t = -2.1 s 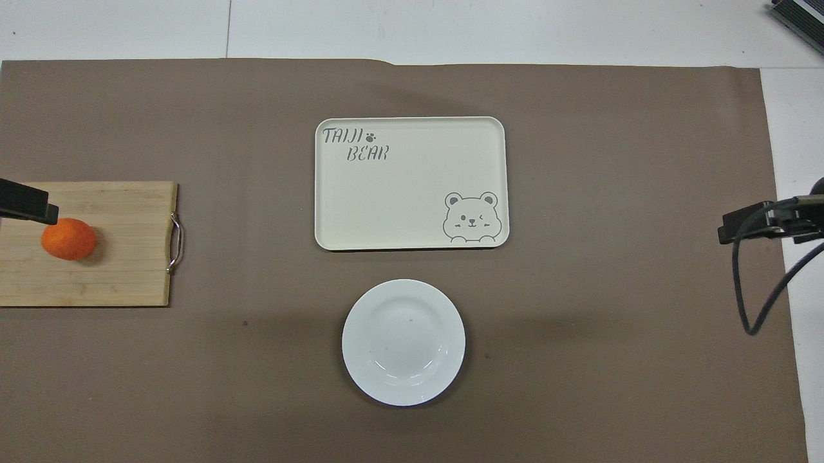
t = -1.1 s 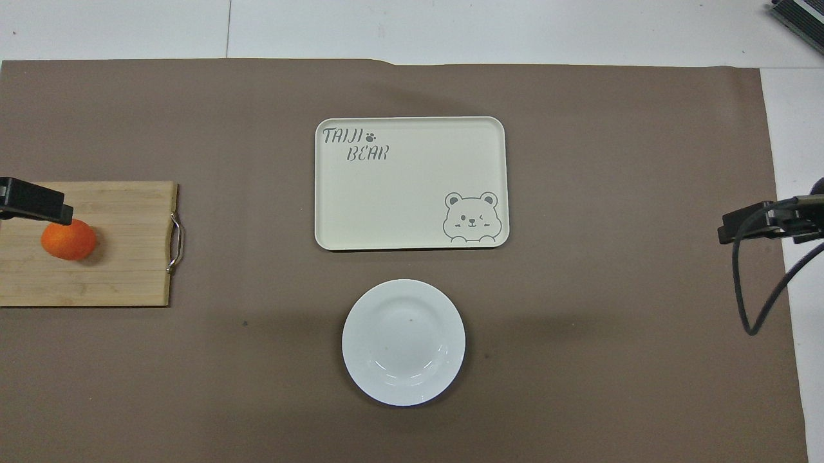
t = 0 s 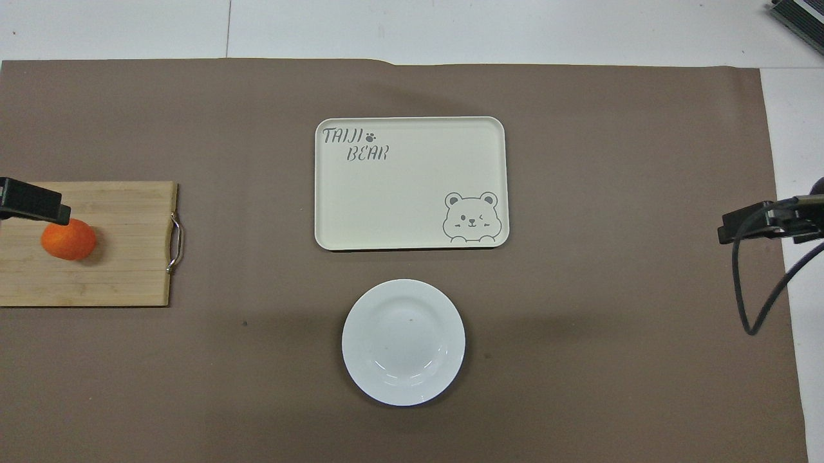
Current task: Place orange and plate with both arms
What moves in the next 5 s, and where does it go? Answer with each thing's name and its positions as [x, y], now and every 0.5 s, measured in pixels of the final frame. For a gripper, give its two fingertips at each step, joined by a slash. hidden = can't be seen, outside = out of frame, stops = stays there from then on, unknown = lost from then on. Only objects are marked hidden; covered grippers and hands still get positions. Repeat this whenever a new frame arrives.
robot's left gripper: [62, 220]/outside [40, 221]/outside [11, 229]/outside [31, 235]/outside [60, 231]/[10, 224] [74, 241]/[27, 237] [88, 236]/[43, 233] [92, 235]/[48, 234] [90, 237]/[47, 236] [90, 237]/[54, 237] [92, 235]/[55, 234]

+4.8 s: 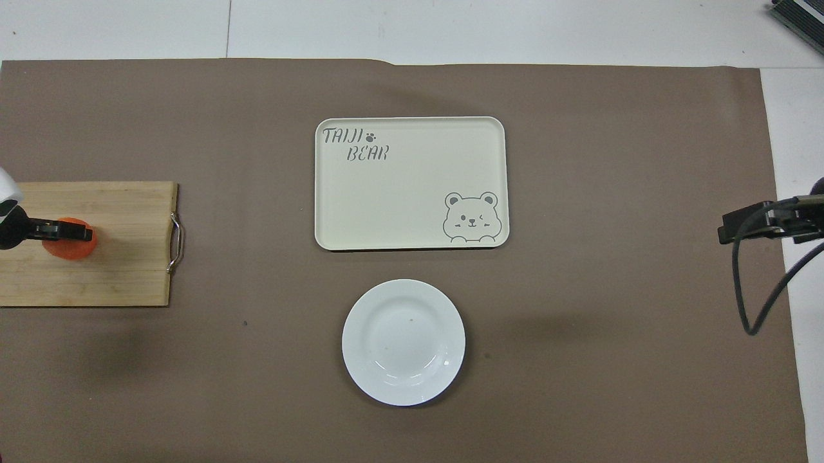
orange: [70, 239] [66, 235] [64, 233] [123, 242] [261, 268] [339, 308] [394, 336] [402, 338] [401, 335] stops
robot's left gripper: [90, 237]/[54, 236] [83, 231]/[45, 229] [102, 235]/[63, 229] [202, 244]/[162, 236] [294, 268]/[254, 258] [377, 309]/[336, 298] [421, 345]/[381, 333] [423, 334]/[384, 323] [422, 332]/[385, 322] [422, 332]/[384, 322] [420, 317]/[374, 306]
robot's right gripper: [795, 235]/[725, 235] [795, 235]/[725, 235] [795, 235]/[725, 235] [795, 235]/[725, 235] [795, 235]/[725, 235] [795, 235]/[725, 235] [795, 235]/[725, 235] [792, 234]/[722, 235] [790, 234]/[721, 235] [796, 235]/[726, 236] [735, 248]/[680, 248]

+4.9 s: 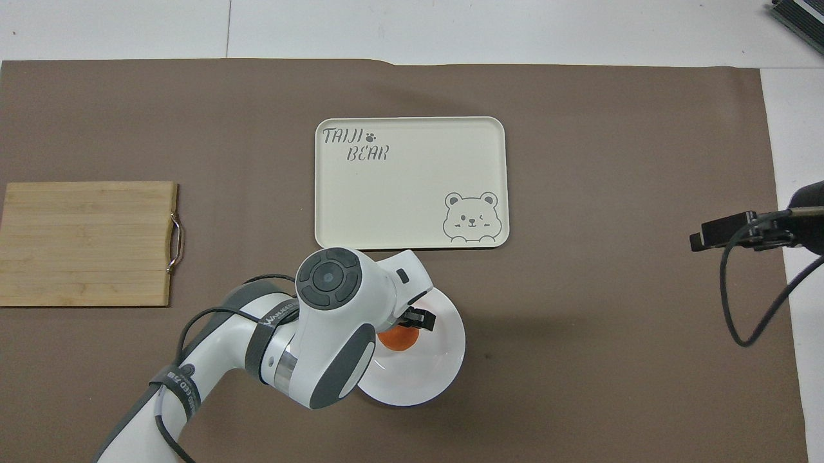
orange: [398, 331] [398, 331] [398, 331] [398, 331] [398, 331] [398, 331] [387, 320] [387, 262] [392, 210] [388, 173] [405, 169]
white round plate: [403, 342] [403, 342] [403, 342] [403, 342] [403, 342] [403, 342] [398, 331] [406, 279] [415, 230] [410, 192] [405, 184]
robot's left gripper: [421, 320]/[375, 309] [383, 273]/[334, 261] [267, 215]/[207, 202] [127, 205]/[56, 192] [79, 232]/[2, 221] [77, 243]/outside [51, 232]/outside [33, 230]/outside stops
robot's right gripper: [748, 244]/[691, 244] [620, 263]/[583, 265] [554, 287]/[527, 291] [485, 316]/[457, 319] [471, 336]/[447, 338] [441, 346]/[438, 346] [443, 335]/[441, 335] [457, 295]/[455, 295] [461, 232]/[460, 231] [451, 204]/[449, 203] [459, 205]/[440, 191]

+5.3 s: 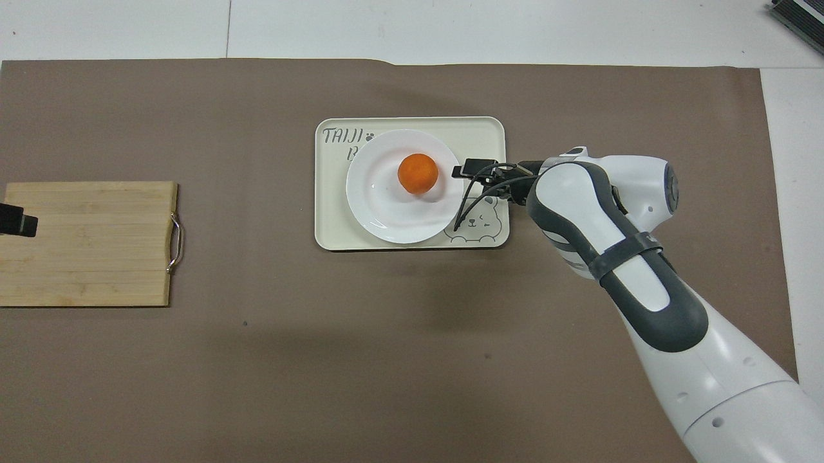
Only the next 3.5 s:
robot's right gripper: [485, 189]/[457, 173] [535, 164]/[499, 159] [631, 154]/[585, 162] [699, 157]/[642, 164] [761, 178]/[694, 183] [789, 214]/[720, 217] [795, 220]/[726, 222] [804, 214]/[732, 215]

